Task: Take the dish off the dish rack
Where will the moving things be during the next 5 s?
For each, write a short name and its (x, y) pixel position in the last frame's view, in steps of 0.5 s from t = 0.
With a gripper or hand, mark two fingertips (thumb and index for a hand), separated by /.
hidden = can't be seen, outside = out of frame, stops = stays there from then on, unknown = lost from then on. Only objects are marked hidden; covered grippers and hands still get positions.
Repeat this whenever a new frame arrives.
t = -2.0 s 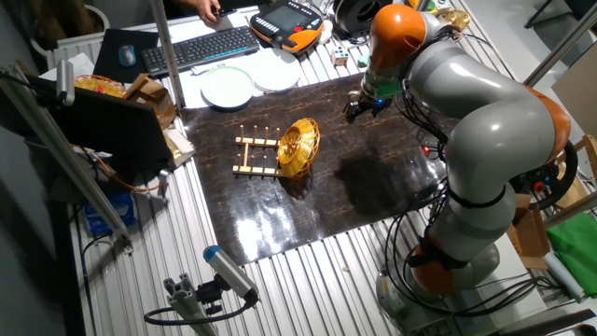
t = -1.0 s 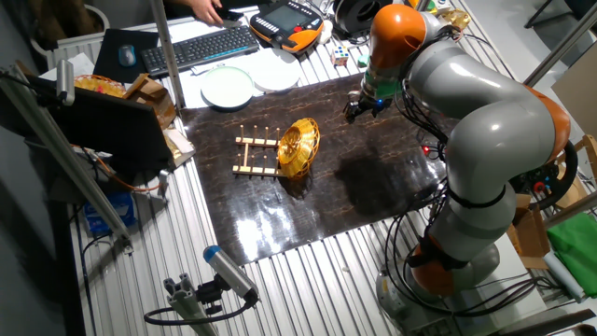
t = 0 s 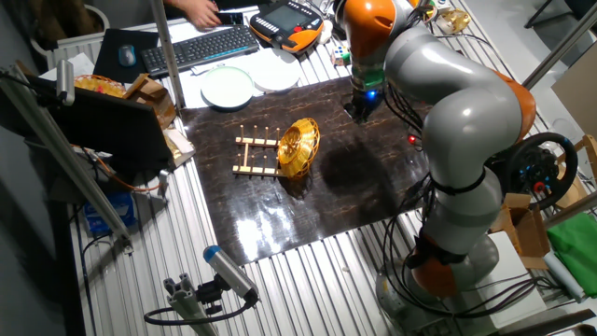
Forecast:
human hand: (218, 11)/(219, 23) (176, 17)/(173, 27) stops
gripper: (357, 121)/(363, 119) (360, 120)/(360, 120) (360, 120)/(360, 120) (360, 120)/(360, 120) (359, 120)/(359, 120) (358, 120)/(358, 120) (341, 118)/(341, 118) (326, 121)/(326, 121) (315, 124)/(318, 125) (308, 127)/(323, 131) (304, 130)/(320, 135)

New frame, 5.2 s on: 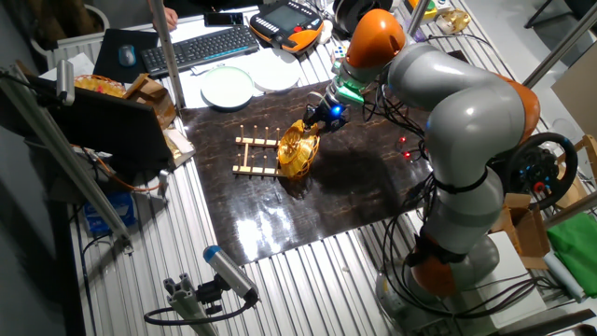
golden woven dish: (298, 149) (299, 149) (299, 149) (299, 148) (299, 148) (300, 147) (303, 146) (307, 143) (319, 136) (331, 130) (343, 122)
wooden dish rack: (265, 155) (268, 155) (272, 156) (274, 156) (274, 156) (276, 156) (278, 157) (280, 158) stops
gripper: (304, 131)/(317, 135) (307, 133)/(311, 134) (306, 131)/(308, 132) (305, 127)/(307, 128) (304, 128)/(306, 129) (304, 127)/(306, 128) (308, 124)/(310, 125) (311, 121)/(313, 122) (320, 114)/(322, 115) (330, 108)/(331, 109) (341, 102)/(342, 103)

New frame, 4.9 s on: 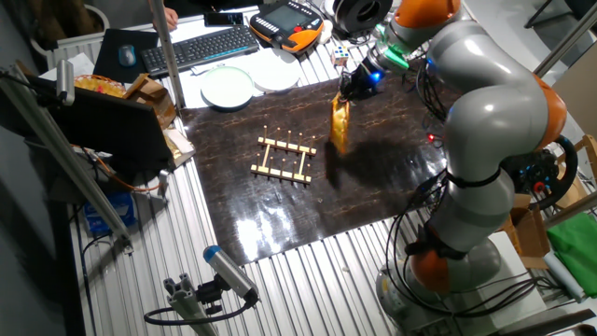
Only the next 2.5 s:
golden woven dish: (340, 124) (354, 116) (362, 118) (368, 119) (359, 125) (350, 131)
gripper: (338, 103)/(340, 104) (350, 100)/(352, 100) (356, 103)/(357, 103) (357, 108)/(359, 108) (351, 111)/(352, 111) (341, 111)/(351, 108)

